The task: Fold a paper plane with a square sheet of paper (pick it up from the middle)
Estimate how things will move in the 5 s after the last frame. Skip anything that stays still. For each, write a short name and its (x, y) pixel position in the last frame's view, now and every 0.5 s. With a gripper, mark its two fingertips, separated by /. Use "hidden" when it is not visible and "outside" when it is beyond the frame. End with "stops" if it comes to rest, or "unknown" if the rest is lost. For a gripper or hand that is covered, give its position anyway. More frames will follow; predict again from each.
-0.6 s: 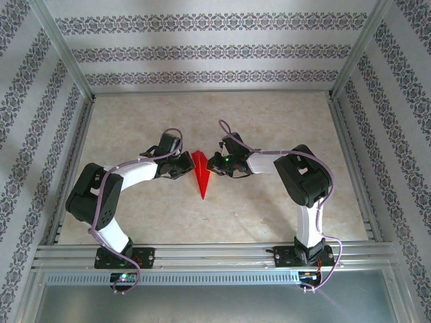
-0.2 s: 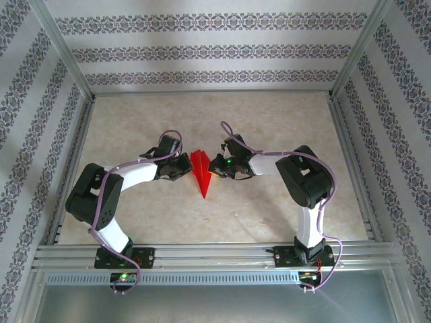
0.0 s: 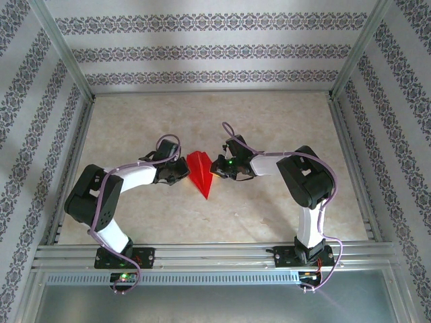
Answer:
red paper plane: (201, 172) (201, 172) (201, 172) (201, 172) (201, 172) (201, 172) (201, 171) (201, 170) (201, 168) (200, 164) (202, 146)
robot's left gripper: (188, 173)/(188, 173) (183, 174)/(185, 172) (191, 173)/(199, 170) (197, 177)/(205, 174) (202, 182)/(211, 180) (202, 184)/(211, 182) (199, 182)/(205, 182) (196, 181)/(200, 180) (198, 176)/(198, 176) (196, 178)/(198, 178) (198, 172)/(198, 172)
robot's right gripper: (211, 171)/(212, 172) (212, 172)/(213, 172) (212, 172)/(212, 173) (212, 172)/(212, 173) (211, 172)/(212, 173) (210, 171)/(211, 172) (210, 171)/(211, 172) (210, 171)/(212, 173) (219, 156)/(226, 161) (238, 157)/(249, 163) (240, 157)/(254, 164)

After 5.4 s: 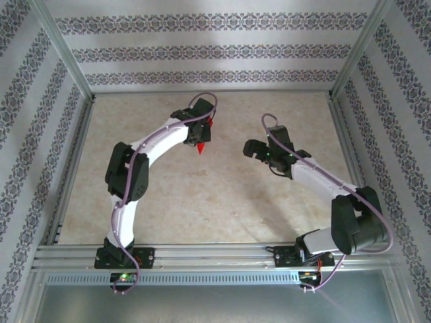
robot's left gripper: (200, 139)/(200, 139) (204, 137)/(204, 137) (201, 144)/(204, 144) (200, 144)/(205, 144) (200, 144)/(205, 144) (201, 143)/(207, 143) (201, 142)/(207, 142) (199, 134)/(208, 134) (159, 118)/(181, 116) (105, 162)/(131, 154) (114, 163)/(139, 159)
robot's right gripper: (248, 148)/(269, 155) (249, 149)/(270, 156) (247, 152)/(267, 159) (245, 154)/(265, 162) (245, 155)/(264, 163) (244, 155)/(264, 163) (244, 154)/(263, 162) (246, 151)/(265, 159) (267, 121)/(290, 126) (290, 147)/(315, 153) (282, 147)/(306, 148)

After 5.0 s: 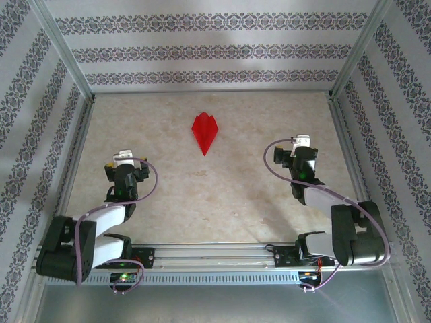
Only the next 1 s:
robot's left gripper: (115, 163)/(139, 159) (124, 156)/(147, 155) (123, 150)/(147, 148)

